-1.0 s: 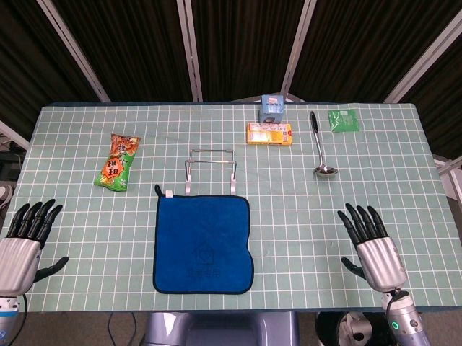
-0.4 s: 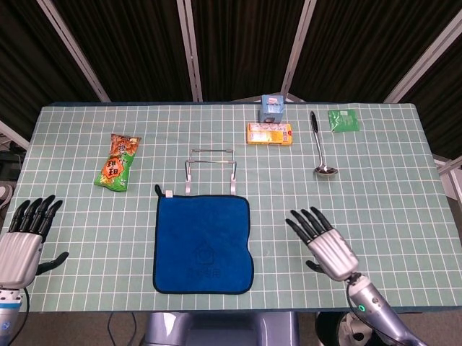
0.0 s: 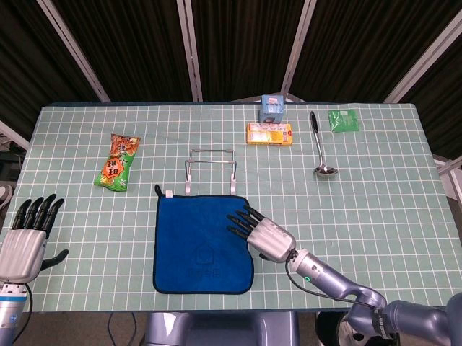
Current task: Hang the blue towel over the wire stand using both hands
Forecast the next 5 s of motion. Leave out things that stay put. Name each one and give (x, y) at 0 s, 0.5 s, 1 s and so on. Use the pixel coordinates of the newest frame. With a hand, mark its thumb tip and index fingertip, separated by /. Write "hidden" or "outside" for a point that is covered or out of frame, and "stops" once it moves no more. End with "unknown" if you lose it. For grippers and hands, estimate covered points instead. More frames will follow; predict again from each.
left robot hand: (67, 251)/(64, 200) (71, 250)/(68, 200) (73, 252)/(71, 201) (72, 251)/(71, 200) (73, 251)/(71, 200) (76, 250)/(76, 200) (116, 241)/(130, 206) (148, 241)/(167, 220) (158, 244)/(175, 226) (164, 240)/(178, 228) (166, 237)/(176, 228)
right robot hand: (259, 255)/(227, 228) (250, 247)/(229, 228) (244, 244)/(222, 225) (238, 242)/(217, 226) (234, 239)/(222, 227) stops

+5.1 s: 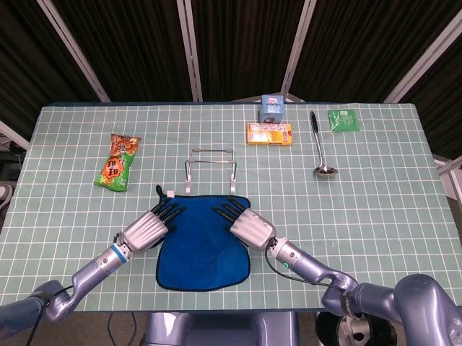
blue towel: (204, 243) (204, 243) (204, 221) (205, 186) (208, 163) (212, 163) (214, 169) (213, 172) stops
left robot hand: (166, 236)/(176, 228) (166, 234)/(173, 226) (159, 213)/(166, 204) (156, 177)/(160, 167) (161, 153)/(165, 144) (165, 154)/(168, 146) (167, 161)/(170, 153) (166, 166)/(171, 145) (160, 172)/(169, 124) (141, 177)/(145, 129) (107, 197)/(105, 149)
right robot hand: (235, 236)/(224, 227) (235, 235)/(224, 227) (236, 213)/(228, 204) (238, 174)/(231, 165) (244, 151)/(237, 142) (252, 151)/(247, 142) (257, 157)/(252, 149) (258, 164)/(250, 144) (261, 174)/(246, 129) (276, 182)/(262, 136) (311, 205)/(300, 158)

